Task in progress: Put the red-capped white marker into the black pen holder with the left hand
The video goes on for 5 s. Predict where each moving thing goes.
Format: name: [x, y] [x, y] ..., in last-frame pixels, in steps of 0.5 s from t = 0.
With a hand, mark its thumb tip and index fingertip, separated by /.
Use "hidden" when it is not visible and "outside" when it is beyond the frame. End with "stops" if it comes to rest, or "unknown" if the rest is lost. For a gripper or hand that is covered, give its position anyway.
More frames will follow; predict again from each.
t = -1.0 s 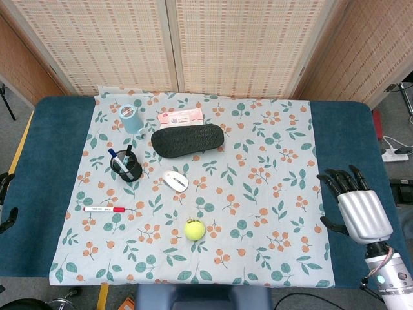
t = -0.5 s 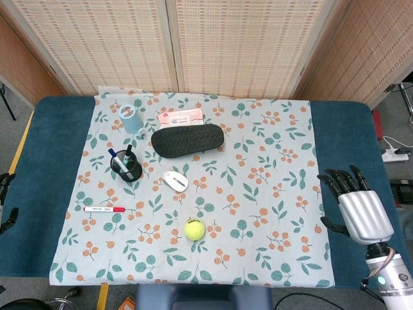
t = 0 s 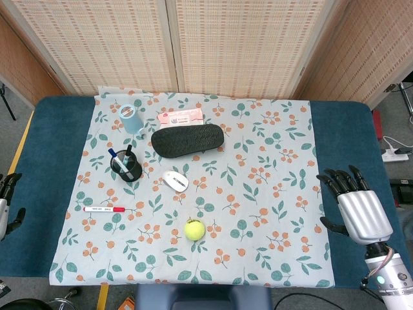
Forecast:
red-capped white marker: [105, 209] [105, 209] [105, 209] [104, 213] [101, 214] [91, 191] [98, 162] [125, 156] [129, 158] [128, 167] [128, 167]
left robot hand: [23, 209]/[21, 174] [71, 215]/[73, 184] [104, 223]/[110, 199] [111, 220]/[116, 206] [109, 215]/[113, 209] [97, 194]/[100, 187] [99, 163]/[99, 154] [121, 154]/[122, 142] [125, 153]/[126, 137] [107, 164]/[109, 139] [53, 190]/[57, 162]
right robot hand: [321, 218]/[317, 176] [321, 218]/[318, 176] [323, 217]/[320, 175] [324, 216]/[321, 174] [325, 216]/[322, 174] [325, 215]/[323, 173] [326, 215]/[323, 173] [326, 215]/[324, 173] [327, 214]/[325, 173] [325, 216]/[322, 176] [319, 219]/[314, 179]

